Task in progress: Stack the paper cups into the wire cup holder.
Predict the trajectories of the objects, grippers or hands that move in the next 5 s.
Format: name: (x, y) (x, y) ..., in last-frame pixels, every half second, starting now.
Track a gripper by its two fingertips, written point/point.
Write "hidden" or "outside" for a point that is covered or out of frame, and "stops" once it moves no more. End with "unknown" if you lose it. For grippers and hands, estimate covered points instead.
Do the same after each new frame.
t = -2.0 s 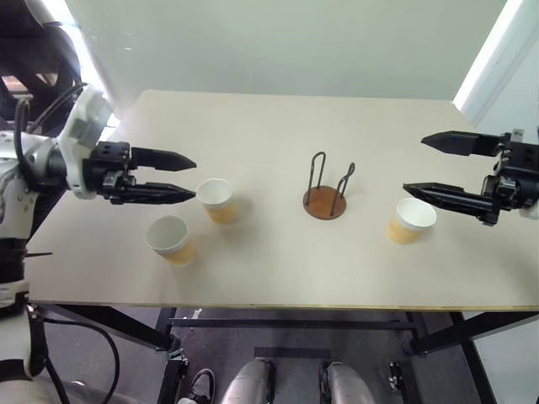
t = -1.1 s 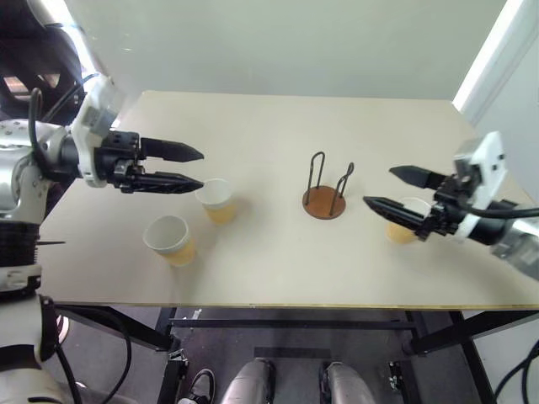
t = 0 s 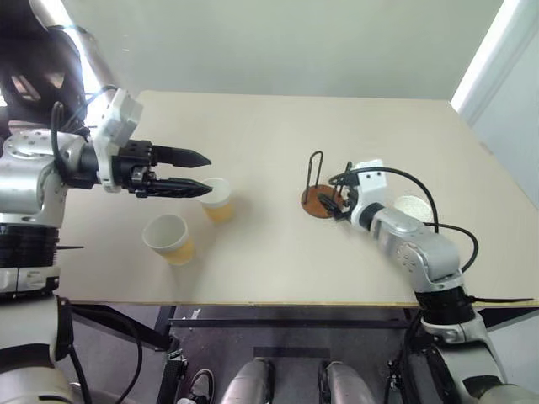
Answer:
wire cup holder with wooden base: (326, 190) (324, 190) (312, 217) (299, 243) (294, 250) stops
yellow and white paper cup: (411, 221) (411, 221) (411, 221) (411, 221) (411, 221) (411, 221) (411, 221) (411, 221) (411, 221) (411, 220) (386, 183)
left gripper: (211, 162)/(213, 189) (210, 164)/(211, 191) (213, 163)/(214, 190) (216, 162)/(217, 189) (215, 162)/(216, 189) (215, 161)/(216, 189) (215, 161)/(216, 188) (214, 162)/(215, 190) (212, 163)/(213, 192) (211, 165)/(211, 194) (198, 169)/(199, 197)
right gripper: (338, 182)/(318, 196) (323, 189)/(313, 195) (314, 216)/(307, 222) (304, 243)/(301, 249) (301, 250)/(300, 256) (302, 250)/(300, 262) (319, 241)/(316, 272) (352, 232)/(348, 262) (385, 223)/(381, 253) (404, 221)/(399, 241) (379, 196)/(373, 204)

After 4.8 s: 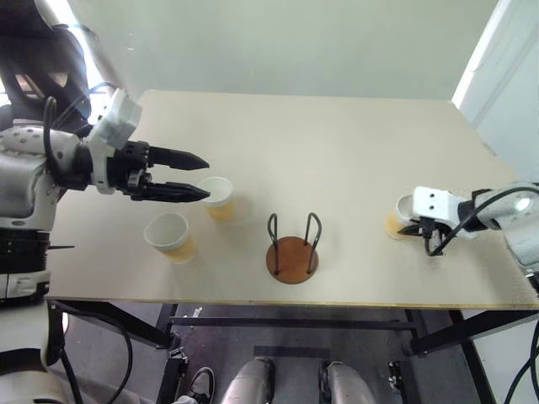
yellow and white paper cup: (409, 217) (351, 131) (315, 182) (302, 207) (304, 211) (296, 226) (288, 242) (290, 242) stops
left gripper: (210, 166)/(211, 194) (181, 173)/(183, 202) (177, 180)/(179, 208) (180, 181)/(179, 209) (179, 168)/(176, 197) (176, 162)/(173, 192) (175, 170)/(172, 199) (171, 195)/(166, 224) (167, 221)/(161, 249) (168, 232)/(166, 264) (172, 242)/(175, 261)
right gripper: (402, 226)/(398, 232) (344, 152)/(336, 162) (309, 197)/(302, 205) (297, 219)/(290, 226) (300, 223)/(293, 231) (293, 223)/(289, 237) (295, 208)/(295, 240) (343, 168)/(341, 208) (392, 129)/(388, 176) (412, 112)/(406, 162) (404, 133)/(401, 182)

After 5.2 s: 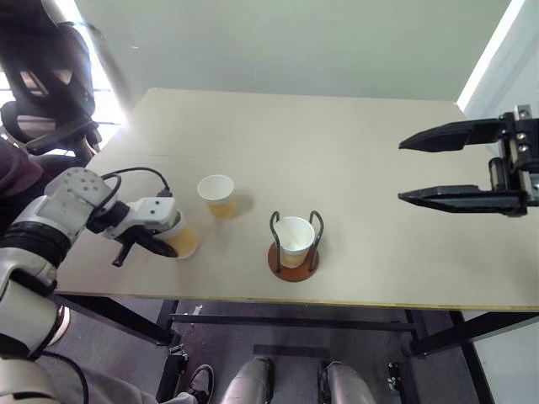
wire cup holder with wooden base: (293, 251) (301, 250) (300, 251) (307, 252) (309, 254) (309, 254) (307, 255) (307, 255) (310, 256) (308, 257) (306, 258)
yellow and white paper cup: (294, 242) (301, 242) (301, 243) (308, 245) (310, 247) (311, 247) (307, 249) (307, 249) (312, 251) (309, 252) (307, 252)
yellow and white paper cup: (174, 234) (214, 141) (299, 183) (300, 193) (307, 207) (313, 211) (309, 242) (308, 242) (312, 243) (310, 244) (307, 245)
yellow and white paper cup: (218, 196) (226, 194) (224, 196) (231, 196) (232, 197) (232, 197) (232, 197) (231, 198) (237, 198) stops
left gripper: (174, 247)/(178, 256) (223, 176)/(229, 183) (295, 210)/(299, 218) (295, 214)/(295, 223) (300, 225)/(298, 233) (306, 228)/(303, 237) (324, 218)/(286, 247) (292, 163)/(274, 198) (234, 166)/(225, 199) (248, 189)/(237, 219) (237, 207)/(235, 213)
right gripper: (398, 147)/(398, 196) (416, 150)/(413, 200) (503, 149)/(488, 200) (528, 166)/(508, 219) (526, 171)/(502, 223) (525, 174)/(498, 225) (521, 177)/(494, 226) (521, 176)/(493, 225) (509, 173)/(485, 222) (499, 171)/(478, 219) (502, 169)/(480, 217)

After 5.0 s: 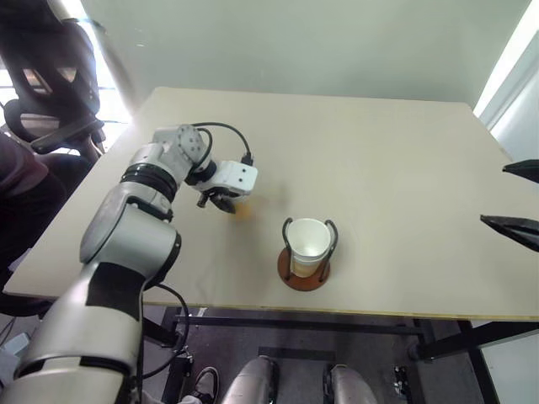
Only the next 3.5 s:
yellow and white paper cup: (237, 198) (269, 153) (330, 179) (306, 212) (312, 222) (310, 229) (312, 241) (303, 242)
left gripper: (237, 207)/(235, 213) (267, 163)/(268, 172) (318, 188)/(318, 204) (295, 217)/(291, 231) (300, 226)/(296, 239) (297, 232)/(293, 244) (323, 228)/(291, 246) (286, 127)/(280, 157)
right gripper: (502, 169)/(480, 217) (511, 172)/(489, 224) (511, 175)/(487, 226) (514, 177)/(488, 228) (511, 179)/(483, 230) (504, 184)/(476, 235) (494, 194)/(468, 245) (472, 194)/(447, 230)

